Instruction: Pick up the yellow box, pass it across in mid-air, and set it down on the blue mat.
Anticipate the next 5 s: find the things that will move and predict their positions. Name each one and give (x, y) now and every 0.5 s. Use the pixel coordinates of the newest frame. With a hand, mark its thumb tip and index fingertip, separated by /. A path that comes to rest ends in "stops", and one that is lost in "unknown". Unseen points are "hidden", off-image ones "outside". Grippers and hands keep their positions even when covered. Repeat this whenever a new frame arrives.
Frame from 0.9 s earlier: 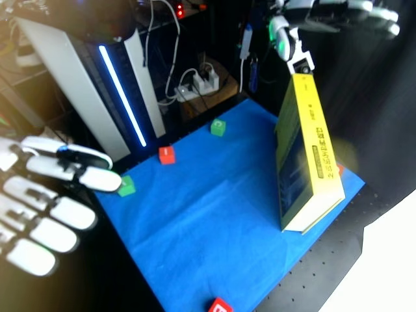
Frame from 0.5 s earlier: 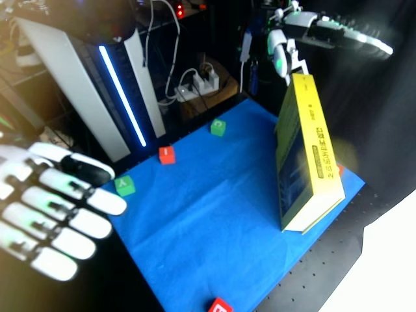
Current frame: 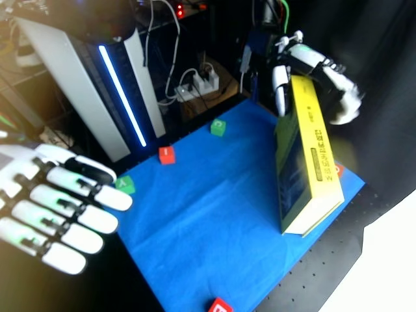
yellow box: (304, 158) (289, 155) (249, 151) (218, 148) (221, 147) (220, 143) (206, 167) (189, 192) (171, 205) (167, 206) (167, 206)
left robot hand: (115, 179)/(131, 203) (115, 181)/(135, 200) (155, 164)/(186, 181) (193, 150)/(236, 168) (188, 145)/(220, 168) (182, 133)/(212, 155) (142, 153)/(171, 180) (111, 178)/(136, 213) (107, 196)/(134, 247) (115, 198)/(156, 246) (113, 180)/(134, 212)
right robot hand: (282, 115)/(332, 123) (274, 113)/(307, 119) (245, 98)/(274, 111) (224, 85)/(249, 103) (222, 84)/(244, 99) (223, 78)/(245, 94) (262, 70)/(339, 58) (290, 65)/(407, 33) (288, 64)/(402, 34) (288, 66)/(400, 39) (288, 69)/(397, 42)

